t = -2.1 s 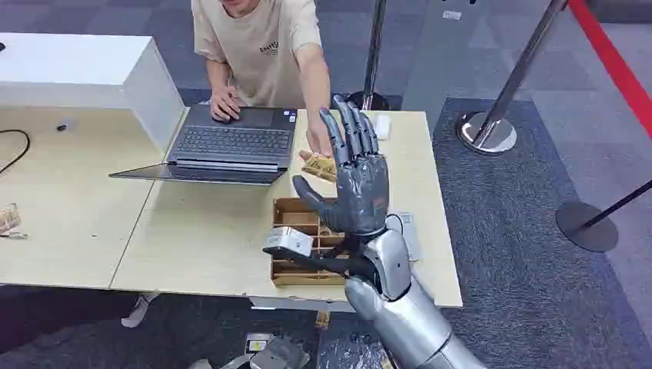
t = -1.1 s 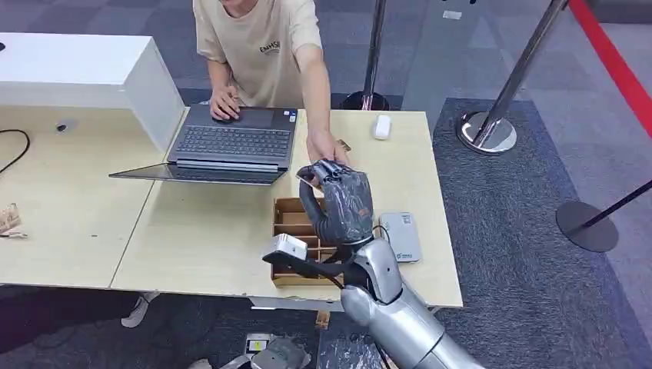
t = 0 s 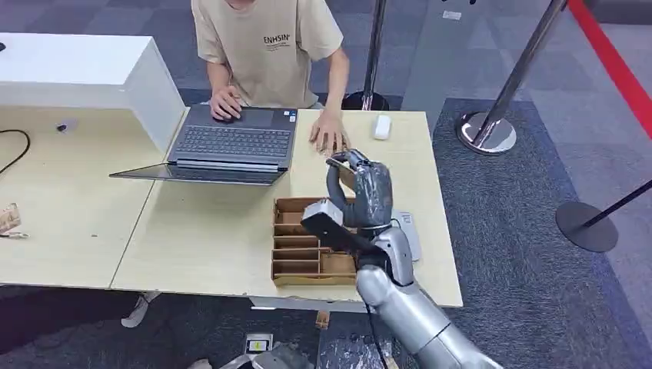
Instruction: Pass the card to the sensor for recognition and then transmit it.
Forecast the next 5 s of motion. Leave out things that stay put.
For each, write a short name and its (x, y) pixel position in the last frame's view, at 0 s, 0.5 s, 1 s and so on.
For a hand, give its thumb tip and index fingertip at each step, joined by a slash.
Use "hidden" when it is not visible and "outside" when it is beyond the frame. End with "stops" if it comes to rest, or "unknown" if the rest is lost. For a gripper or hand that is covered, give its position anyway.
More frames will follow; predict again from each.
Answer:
brown printed card: (344, 173) (362, 175) (380, 176) (388, 193) (392, 213) (395, 226) (390, 220) (380, 210) (372, 189) (357, 168) (331, 118)
brown printed card: (329, 142) hidden hidden hidden hidden (323, 138) (321, 143) (317, 151) (317, 147) (317, 147) hidden
five-fingered robot hand: (333, 166)/(331, 157) (352, 169)/(351, 160) (370, 173)/(370, 163) (378, 191)/(380, 181) (382, 213)/(388, 203) (385, 227)/(392, 217) (380, 221)/(386, 212) (371, 211)/(376, 203) (361, 187)/(364, 176) (347, 167)/(351, 156) (318, 123)/(324, 102)
human hand on the right: (312, 140)/(319, 151) (307, 126)/(313, 135) (302, 113)/(308, 119) (307, 118)/(310, 124) (315, 128)/(314, 135) (320, 134)/(316, 141) (318, 139)/(319, 145) (315, 144)/(323, 151) (320, 138)/(323, 149) (350, 147)/(343, 169) (341, 150)/(332, 170)

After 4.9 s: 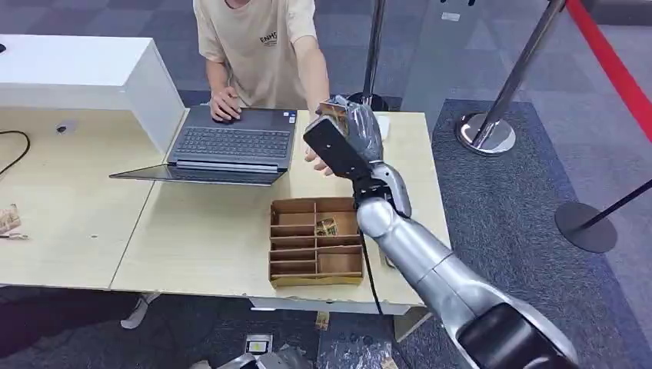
brown printed card: (334, 116) (318, 126) (320, 142) (318, 140) (316, 135) (314, 130) (312, 127) (310, 126) (311, 130) (315, 135) (317, 136)
brown printed card: hidden hidden (317, 147) (316, 143) (315, 138) (314, 133) (312, 130) (310, 127) (311, 131) (315, 136) (317, 137)
five-fingered robot hand: (322, 121)/(327, 103) (303, 127)/(310, 98) (325, 115)/(342, 94) (327, 146)/(345, 119) (324, 189)/(342, 151) (321, 232)/(338, 183) (321, 241)/(339, 193) (323, 242)/(341, 196) (321, 231)/(349, 179) (321, 219)/(358, 163) (330, 218)/(358, 173)
human hand on the right: (342, 152)/(333, 172) (336, 142)/(326, 162) (325, 143)/(323, 154) (319, 137)/(321, 146) (314, 130)/(319, 138) (309, 123)/(317, 130) (306, 121)/(315, 128) (304, 120)/(313, 128) (308, 126)/(317, 134) stops

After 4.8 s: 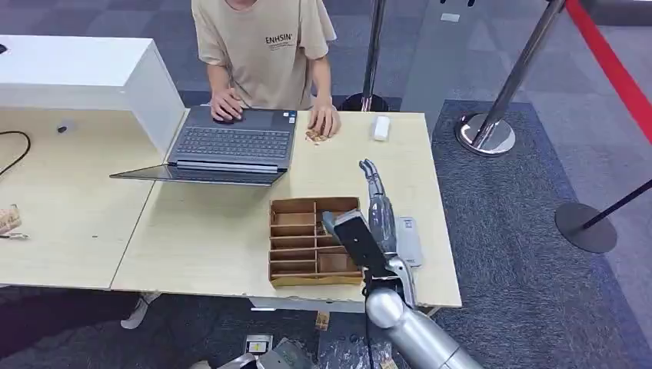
five-fingered robot hand: (326, 215)/(361, 163) (335, 222)/(353, 188) (341, 234)/(348, 207) (334, 260)/(351, 203) (334, 263)/(349, 210) (334, 237)/(333, 227) (329, 242)/(334, 213) (324, 246)/(338, 200) (321, 248)/(343, 190) (325, 247)/(345, 194) (328, 250)/(340, 209)

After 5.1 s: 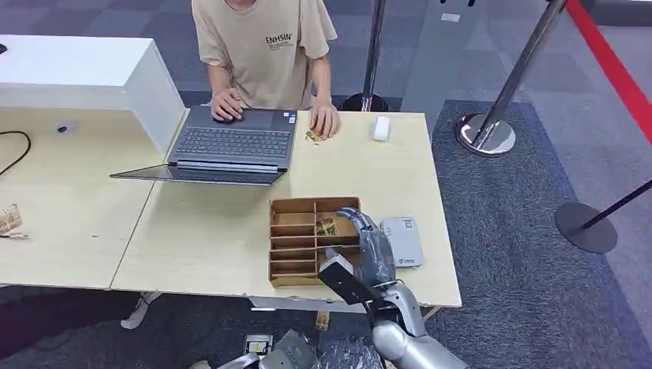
five-fingered robot hand: (329, 250)/(338, 212) (328, 255)/(336, 216) (329, 253)/(332, 231) (330, 255)/(332, 237) (328, 262)/(337, 228) (327, 270)/(341, 219) (322, 262)/(340, 202) (316, 239)/(328, 192) (316, 234)/(320, 203) (317, 237)/(319, 208) (318, 239)/(318, 214)
human hand on the left: (243, 105)/(240, 118) (243, 105)/(240, 118) (243, 105)/(240, 118) (244, 105)/(241, 118) (244, 105)/(241, 118) (244, 105)/(241, 118) (244, 105)/(241, 118) (221, 95)/(227, 116) (191, 84)/(207, 113) (203, 91)/(213, 116) (215, 98)/(219, 119)

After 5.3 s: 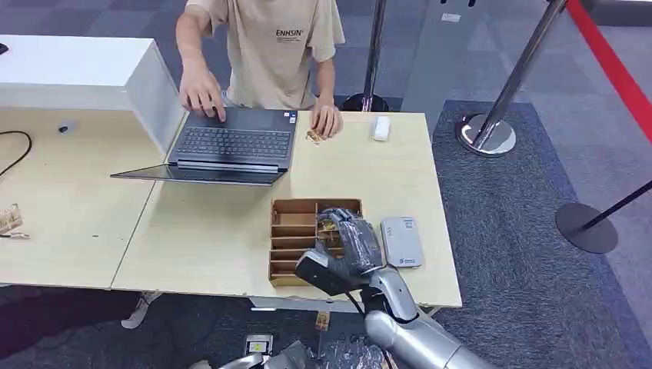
brown printed card: (332, 237) (332, 237) (332, 237) (332, 237) (334, 239) (338, 243) (339, 234) (339, 225) (339, 212) (340, 181) (340, 156)
five-fingered robot hand: (319, 241)/(318, 217) (321, 243)/(319, 222) (322, 244)/(319, 226) (323, 244)/(319, 228) (324, 243)/(322, 229) (325, 242)/(326, 229) (325, 229)/(325, 218) (324, 217)/(324, 207) (323, 201)/(322, 192) (320, 170)/(319, 162) (318, 146)/(316, 139)
human hand on the left: (222, 103)/(223, 120) (223, 112)/(222, 124) (222, 116)/(219, 125) (218, 116)/(215, 125) (219, 112)/(216, 122) (223, 106)/(222, 116) (222, 102)/(222, 113) (220, 99)/(222, 109) (219, 96)/(222, 106) stops
human hand on the right: (312, 127)/(319, 135) (312, 127)/(319, 135) (312, 127)/(319, 135) (312, 127)/(319, 135) (312, 127)/(319, 135) (312, 127)/(319, 135) (312, 121)/(315, 133) (313, 114)/(312, 132) (315, 116)/(309, 137) (322, 149)/(312, 171) (327, 176)/(314, 199)

